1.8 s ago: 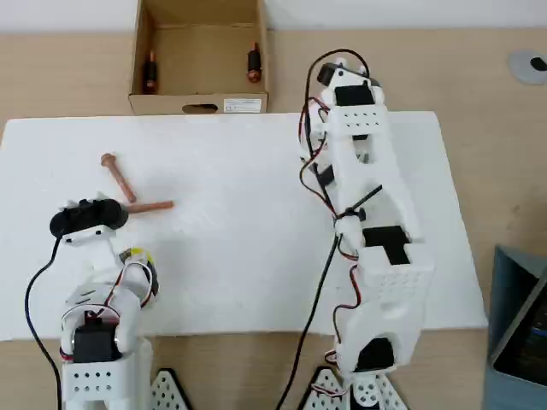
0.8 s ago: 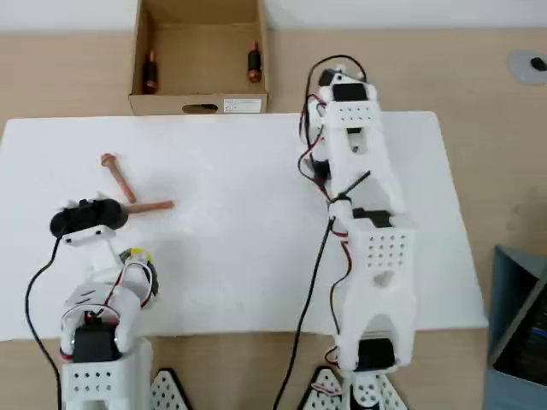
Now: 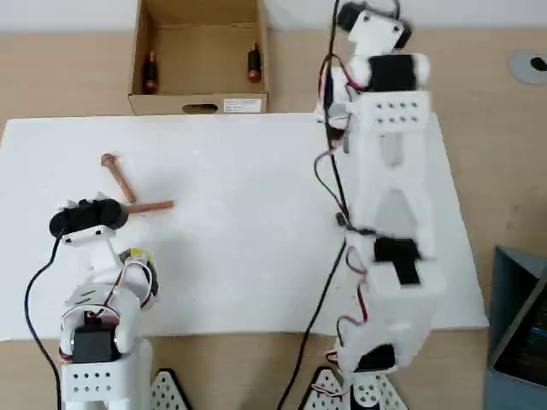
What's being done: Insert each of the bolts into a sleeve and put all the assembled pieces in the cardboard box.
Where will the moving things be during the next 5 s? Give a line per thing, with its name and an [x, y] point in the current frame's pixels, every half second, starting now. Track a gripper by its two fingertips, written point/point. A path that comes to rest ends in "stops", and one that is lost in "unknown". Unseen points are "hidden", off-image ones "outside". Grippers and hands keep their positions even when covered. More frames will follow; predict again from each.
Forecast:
copper-colored bolt: [142, 208] [142, 208] [142, 208] [142, 208] [142, 208] [142, 208] [142, 208] [142, 208] [147, 217] [154, 233] [159, 242]
black sleeve: [344, 131] hidden hidden [410, 229] [411, 227] [413, 225] [413, 225] [413, 225] [407, 225] [396, 225] [390, 225]
left gripper: [121, 255]/[129, 252] [121, 255]/[129, 252] [116, 227]/[126, 224] [110, 202]/[121, 198] [96, 188]/[109, 183] [86, 173]/[104, 167] [93, 174]/[116, 164] [104, 176]/[119, 169] [108, 175]/[120, 171] [109, 174]/[123, 171] [112, 175]/[126, 172]
right gripper: [352, 138]/[340, 121] [405, 161]/[389, 151] [413, 201]/[396, 192] [419, 233]/[402, 225] [421, 232]/[404, 222] [422, 231]/[405, 220] [422, 231]/[405, 220] [422, 231]/[405, 220] [416, 229]/[398, 221] [405, 226]/[387, 222] [383, 217]/[364, 216]

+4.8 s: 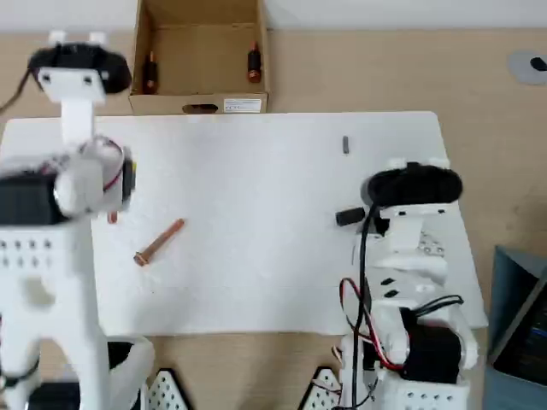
copper-colored bolt: [113, 187] [125, 189] [145, 192] [185, 195] [198, 198] [202, 199] [207, 203] [221, 225] [238, 242] [252, 235] [263, 220]
black sleeve: [390, 225] hidden hidden [312, 201] [268, 228] [248, 237] [242, 237] [242, 237] [244, 240] hidden hidden
left gripper: [109, 173]/[124, 171] [115, 178]/[129, 173] [128, 183]/[142, 176] [164, 188]/[182, 179] [175, 189]/[196, 180] [177, 190]/[199, 181] [183, 193]/[204, 185] [197, 214]/[218, 207] [212, 228]/[242, 224] [196, 234]/[226, 232] [160, 245]/[181, 241]
right gripper: [399, 225]/[380, 222] [358, 206]/[339, 207] [326, 191]/[307, 196] [321, 196]/[302, 202] [274, 220]/[259, 233] [252, 225]/[237, 243] [243, 222]/[228, 243] [241, 220]/[228, 243] [241, 220]/[231, 244] [250, 214]/[238, 236] [264, 204]/[250, 222]

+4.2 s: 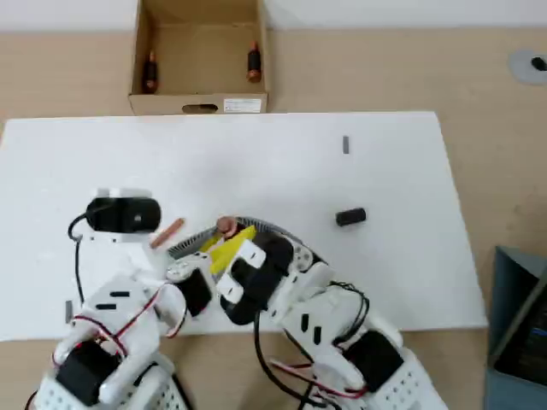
copper-colored bolt: [244, 243] [256, 229] [268, 215] [278, 203] hidden hidden hidden hidden hidden hidden [244, 81]
black sleeve: [245, 242] hidden hidden hidden hidden hidden hidden hidden hidden hidden [242, 77]
left gripper: [218, 228]/[253, 226] [182, 238]/[208, 236] [146, 249]/[163, 245] [117, 257]/[127, 253] stops
right gripper: [242, 220]/[232, 244] [256, 210]/[243, 230] [270, 200]/[254, 216] [278, 169]/[260, 181] [260, 63]/[244, 72] [249, 65]/[233, 74] [243, 64]/[226, 75] [247, 59]/[223, 73] [251, 54]/[220, 71] [289, 35]/[258, 51] [327, 16]/[296, 32]

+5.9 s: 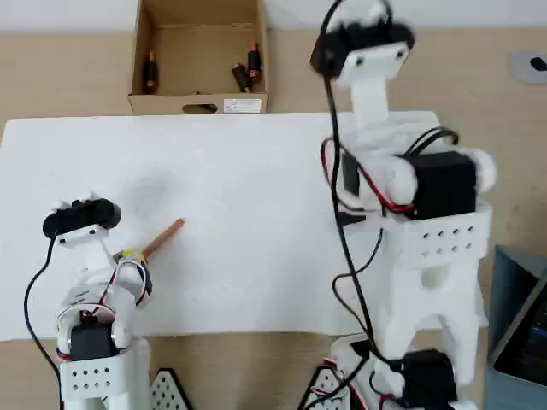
black sleeve: [350, 217] [350, 217] [350, 217] hidden hidden hidden hidden hidden [362, 179] [368, 230] [396, 229]
left gripper: [115, 257]/[124, 253] [115, 257]/[124, 253] [115, 257]/[124, 253] [115, 257]/[124, 253] [115, 257]/[124, 253] [115, 257]/[124, 253] [115, 257]/[124, 253] [115, 257]/[124, 253] [115, 257]/[124, 253] [106, 239]/[117, 234] [104, 225]/[117, 221]
right gripper: [382, 122]/[349, 128] [372, 162]/[354, 184] [362, 199]/[359, 235] [354, 200]/[352, 232] [350, 202]/[347, 231] [349, 205]/[347, 227] [349, 206]/[347, 225] [349, 189]/[343, 208] [366, 174]/[352, 189] [377, 224]/[359, 235] [405, 227]/[387, 231]

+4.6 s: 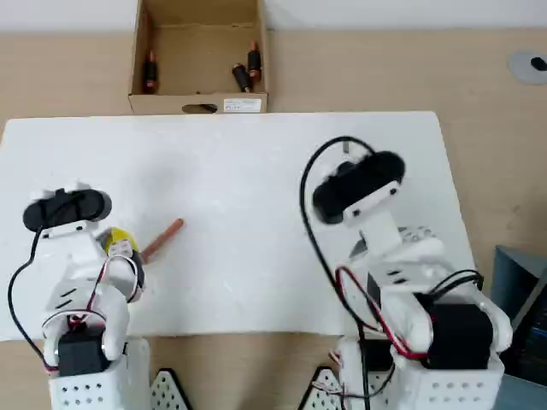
copper-colored bolt: [159, 242] [159, 242] [159, 242] [159, 242] [159, 242] [159, 242] [156, 241] [142, 215] [125, 186] [112, 173] [112, 185]
black sleeve: [370, 243] [403, 226] stops
left gripper: [104, 234]/[115, 229] [104, 223]/[117, 220] [128, 231]/[144, 236] [146, 236]/[167, 248] [144, 233]/[166, 248] [141, 237]/[160, 250] [143, 241]/[158, 251] [133, 223]/[147, 227] [129, 195]/[133, 201] [129, 174]/[122, 188] [124, 177]/[121, 192]
right gripper: [379, 237]/[361, 248] [412, 225]/[394, 226] stops

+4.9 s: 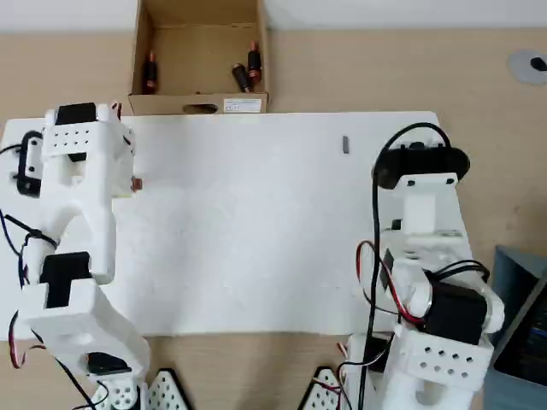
copper-colored bolt: [111, 183] [115, 195] [119, 204] [119, 204] [119, 204] [119, 204] [119, 204] [119, 204] [119, 204] [120, 204] [123, 199]
black sleeve: [407, 225] [405, 224] [404, 223] [404, 223] [404, 223] [404, 224] [402, 227] [402, 228] [402, 228] [402, 228] [393, 226]
left gripper: [123, 178]/[121, 191] [126, 172]/[120, 197] [125, 167]/[121, 194] [108, 167]/[127, 161] [114, 174]/[135, 190] [112, 177]/[123, 198] [110, 187]/[118, 216] [116, 193]/[122, 214] [127, 195]/[131, 210] [133, 196]/[137, 211] [139, 183]/[145, 196]
right gripper: [416, 225]/[398, 225] [415, 223]/[397, 224] [414, 222]/[396, 224] [414, 222]/[396, 224] [414, 222]/[396, 224] [413, 223]/[395, 225] [411, 227]/[394, 228] [411, 227]/[393, 229] [411, 227]/[393, 229] [411, 227]/[393, 229] [403, 225]/[385, 228]

